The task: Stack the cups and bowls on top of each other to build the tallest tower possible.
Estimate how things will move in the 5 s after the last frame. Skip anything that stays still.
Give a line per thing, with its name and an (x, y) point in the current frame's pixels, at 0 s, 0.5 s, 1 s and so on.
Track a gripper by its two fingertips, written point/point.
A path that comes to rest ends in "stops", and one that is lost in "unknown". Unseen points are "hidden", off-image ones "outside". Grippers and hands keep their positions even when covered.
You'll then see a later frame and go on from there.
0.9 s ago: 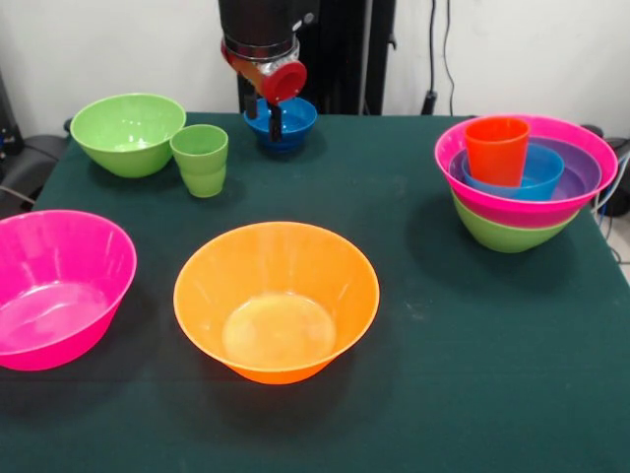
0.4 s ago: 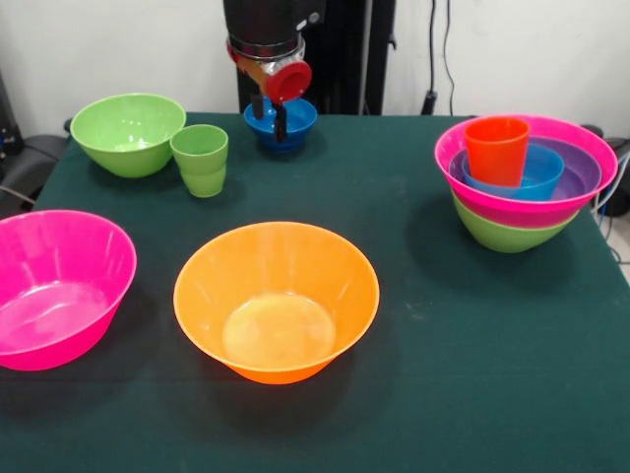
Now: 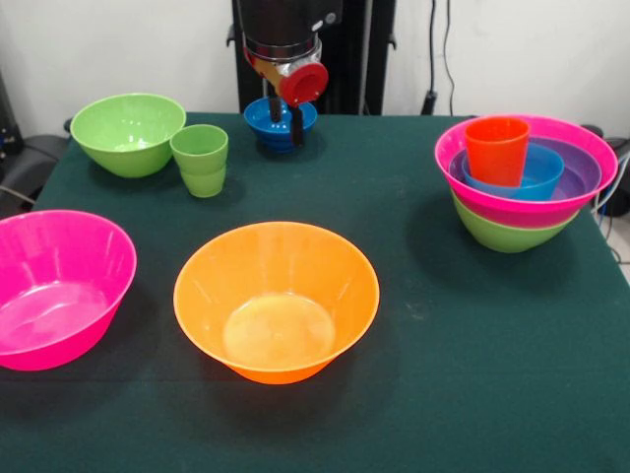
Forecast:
gripper: (296, 144)/(281, 125) (310, 158)/(296, 140) (307, 178)/(293, 159) (305, 178)/(291, 160) (299, 153)/(284, 134) (295, 107)/(281, 88) (284, 94)/(271, 75) (275, 102)/(263, 84) (273, 115)/(262, 97) (291, 144)/(280, 126) (312, 157)/(300, 140)

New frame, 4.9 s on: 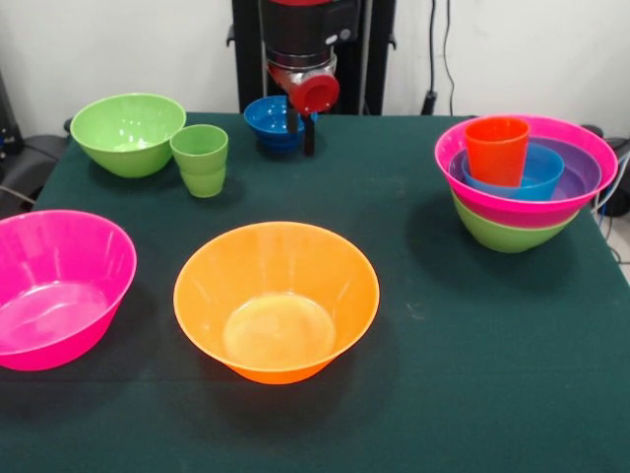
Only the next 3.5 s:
gripper: (309, 155)/(297, 138) (315, 166)/(304, 149) (309, 167)/(299, 150) (309, 162)/(298, 144) (324, 128)/(311, 111) (338, 102)/(324, 85) (323, 76)/(310, 59) (299, 53)/(289, 38)

